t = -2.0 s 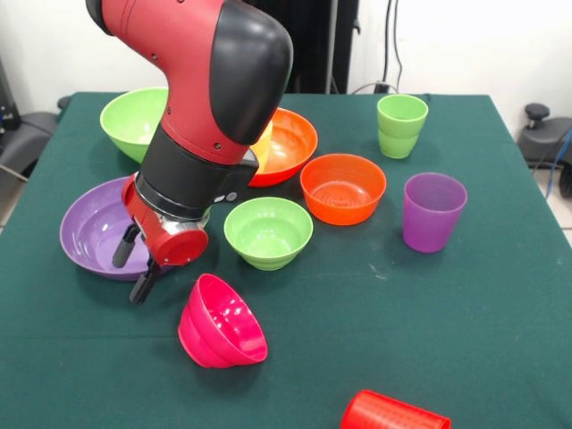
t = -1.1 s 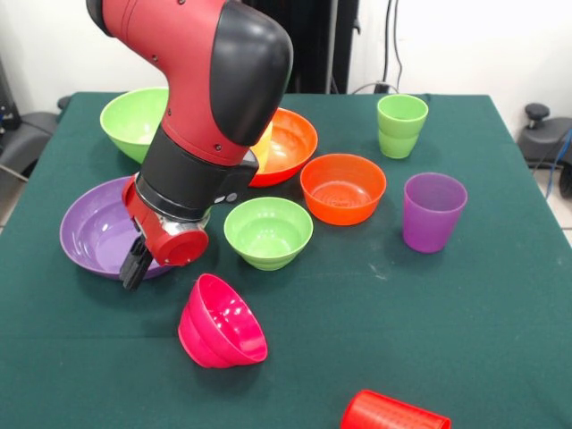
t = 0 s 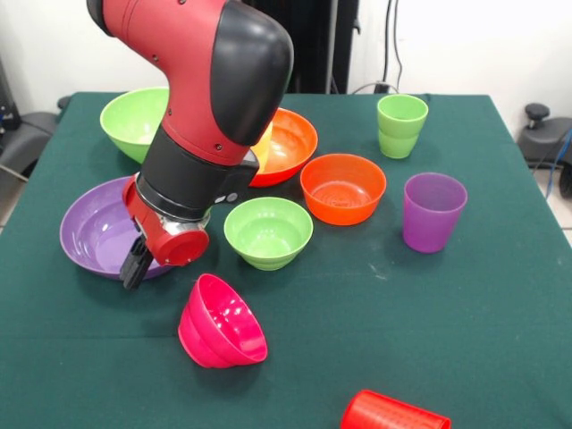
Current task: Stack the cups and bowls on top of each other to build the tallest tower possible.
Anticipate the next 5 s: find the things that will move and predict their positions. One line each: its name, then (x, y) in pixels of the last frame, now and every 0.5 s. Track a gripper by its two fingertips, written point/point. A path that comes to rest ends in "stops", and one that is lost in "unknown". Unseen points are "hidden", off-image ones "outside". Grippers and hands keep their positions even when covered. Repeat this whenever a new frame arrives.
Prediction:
gripper: (126, 283)/(126, 283) (126, 283)/(126, 283) (126, 283)/(126, 283) (133, 297)/(120, 270) (133, 297)/(120, 270) (133, 297)/(120, 270) (133, 296)/(120, 270) (131, 289)/(118, 263) (129, 283)/(117, 257) (132, 284)/(120, 258) (134, 291)/(122, 266)

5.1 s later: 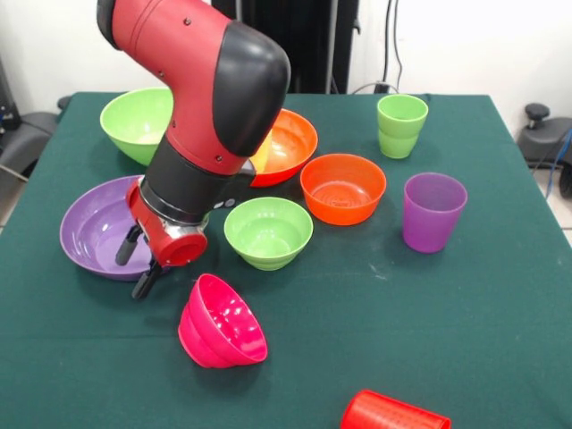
gripper: (135, 293)/(122, 268) (137, 298)/(124, 273) (135, 300)/(122, 275) (134, 302)/(122, 277) (134, 302)/(122, 277) (132, 304)/(120, 280) (121, 311)/(110, 286) stops

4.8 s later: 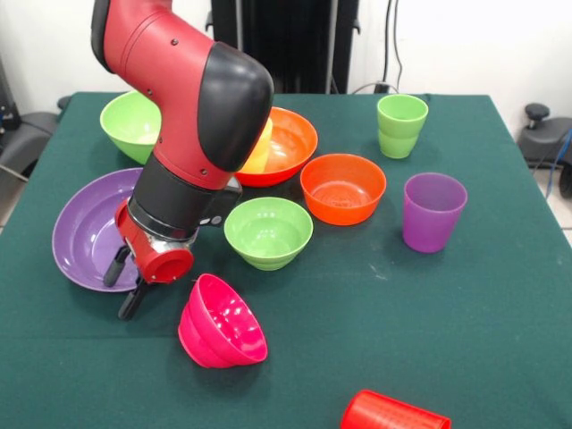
purple bowl: (126, 230) (122, 230) (118, 230) (116, 230) (108, 234) (80, 247) (73, 250) (86, 239) (104, 222) (122, 199) (114, 180)
gripper: (122, 313)/(110, 289) (124, 314)/(112, 290) (126, 314)/(114, 290) (127, 314)/(115, 290) (125, 311)/(115, 292) (107, 295)/(105, 293) (106, 294)/(105, 292) (113, 283)/(113, 282) (121, 239)/(121, 239) (122, 211)/(122, 211) (115, 195)/(115, 195)

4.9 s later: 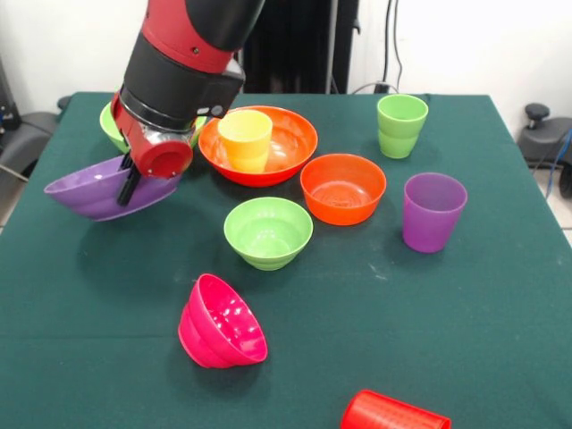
purple bowl: (114, 186) (112, 158) (126, 121) (141, 100) (166, 100) (190, 106) (204, 110) (212, 110) (217, 103) (221, 97) (239, 95)
gripper: (117, 201)/(117, 201) (110, 173)/(110, 173) (116, 135)/(116, 135) (131, 111)/(131, 111) (161, 108)/(161, 108) (193, 113)/(193, 113) (211, 120)/(211, 120) (219, 121)/(219, 121) (224, 111)/(224, 111) (228, 104)/(228, 104) (249, 104)/(249, 104)

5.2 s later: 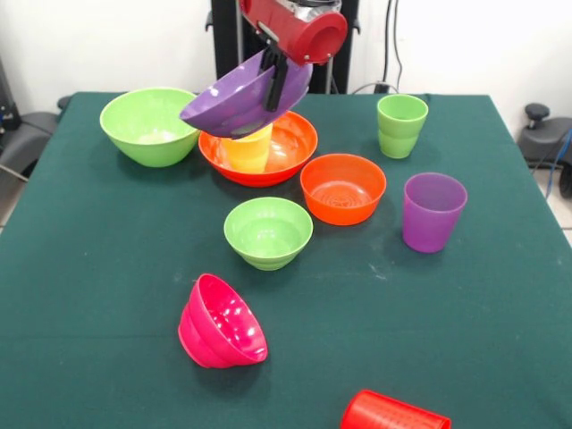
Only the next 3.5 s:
purple bowl: (248, 95) (252, 92) (253, 90) (248, 87) (231, 76) (218, 66) stops
gripper: (262, 106)/(262, 106) (267, 106)/(267, 106) (265, 105)/(265, 105) (263, 104)/(263, 104) (246, 92)/(246, 92) (226, 75)/(226, 75) (230, 75)/(230, 75) (235, 93)/(235, 93)

